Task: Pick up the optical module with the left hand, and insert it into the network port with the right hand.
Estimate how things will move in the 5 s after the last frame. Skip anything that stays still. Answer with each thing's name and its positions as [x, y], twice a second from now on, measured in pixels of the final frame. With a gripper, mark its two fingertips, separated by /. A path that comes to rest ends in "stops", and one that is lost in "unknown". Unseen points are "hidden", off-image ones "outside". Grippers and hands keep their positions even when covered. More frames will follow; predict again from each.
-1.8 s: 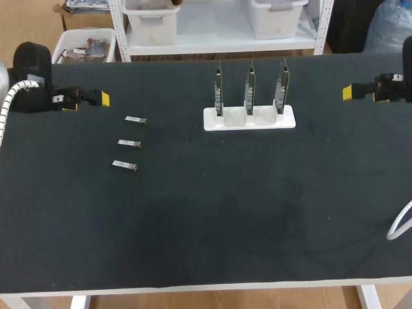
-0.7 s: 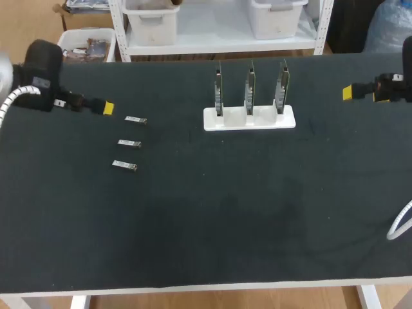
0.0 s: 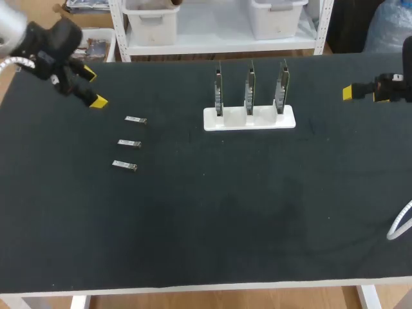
left gripper: [106, 105]/[95, 78] [110, 104]/[110, 76] [113, 107]/[119, 79] [117, 112]/[124, 84] [120, 117]/[129, 90] [122, 123]/[131, 98] [124, 129]/[133, 104] [127, 130]/[134, 106] [128, 132]/[135, 107] [128, 135]/[135, 111] [127, 136]/[135, 112]

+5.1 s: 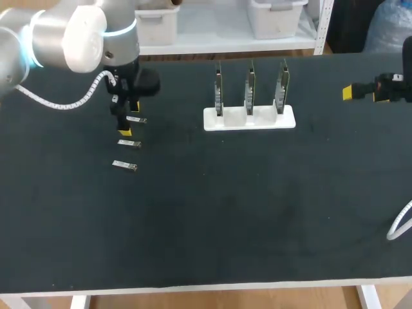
silver optical module: [136, 120] [136, 120] [136, 120] [137, 120] [134, 72] [130, 44] [125, 50] [135, 41] [147, 35] [162, 32] [178, 31]
left gripper: [127, 136]/[135, 112] [127, 136]/[135, 112] [128, 128]/[132, 117] [129, 125]/[131, 118] [127, 81]/[130, 75] [125, 54]/[128, 48] [120, 62]/[123, 55] [133, 53]/[135, 46] [147, 47]/[148, 40] [163, 45]/[163, 38] [180, 43]/[179, 36]

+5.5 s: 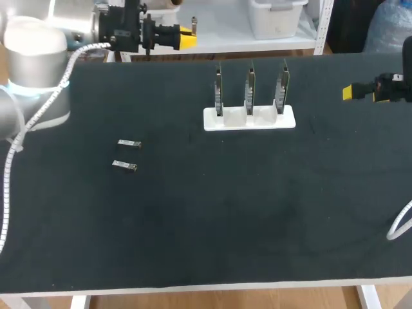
silver optical module: [194, 30] [207, 33] [215, 35] [217, 37] [218, 39] [218, 41] [218, 44] stops
left gripper: [196, 42]/[195, 35] [209, 45]/[208, 38] [216, 48]/[216, 40] [219, 49]/[218, 42] [220, 51]/[220, 43] [220, 53]/[219, 46] [220, 56]/[219, 48] stops
right gripper: [343, 95]/[374, 98] [343, 95]/[374, 98] [343, 95]/[374, 98] [343, 95]/[374, 98] [343, 95]/[374, 98] [343, 95]/[374, 98] [343, 95]/[374, 98] [343, 95]/[374, 98] [343, 95]/[374, 98] [337, 78]/[364, 79] [324, 55]/[345, 52]

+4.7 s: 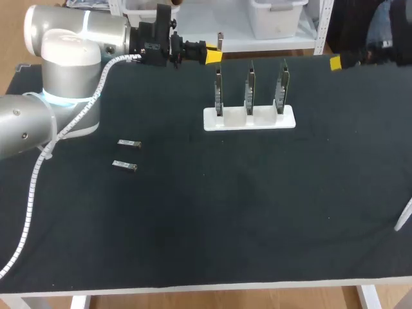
right gripper: [331, 64]/[356, 63] [318, 46]/[335, 42] [321, 40]/[328, 35] [302, 34]/[302, 24] [292, 37]/[288, 22] [283, 41]/[279, 23] [274, 43]/[268, 23] [263, 35]/[252, 13] [248, 41]/[240, 19] [237, 43]/[232, 19] [230, 43]/[226, 19]

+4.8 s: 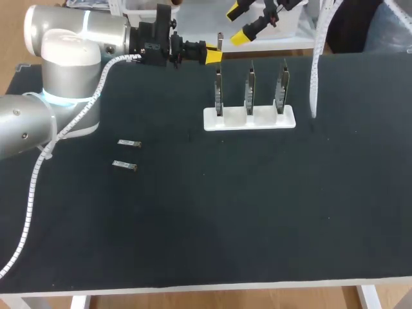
left gripper: [221, 57]/[221, 49] [221, 57]/[221, 49] [221, 57]/[221, 49] [221, 57]/[221, 49] [221, 57]/[221, 49] [221, 57]/[221, 49] [221, 57]/[220, 49] [221, 62]/[218, 48] [218, 68]/[214, 48] [204, 76]/[200, 56] [200, 80]/[196, 60]
right gripper: [233, 42]/[229, 18] [225, 44]/[222, 21] [223, 48]/[219, 24] [220, 51]/[216, 27] [218, 53]/[214, 28] [218, 48]/[215, 33] [218, 44]/[216, 36] stops

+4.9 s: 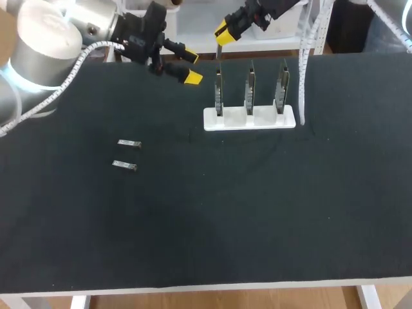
silver optical module: [220, 47] [221, 48] [221, 49] [222, 49] [223, 49] [223, 49] [223, 50] [223, 51] [220, 54] [218, 57] [219, 59]
right gripper: [218, 43]/[216, 35] [219, 44]/[217, 36] [221, 44]/[219, 37] [221, 44]/[219, 37] [221, 44]/[220, 37] [221, 45]/[220, 37] [222, 45]/[220, 38] [222, 46]/[220, 39] [219, 50]/[217, 42] [217, 52]/[215, 45] [217, 54]/[215, 46]

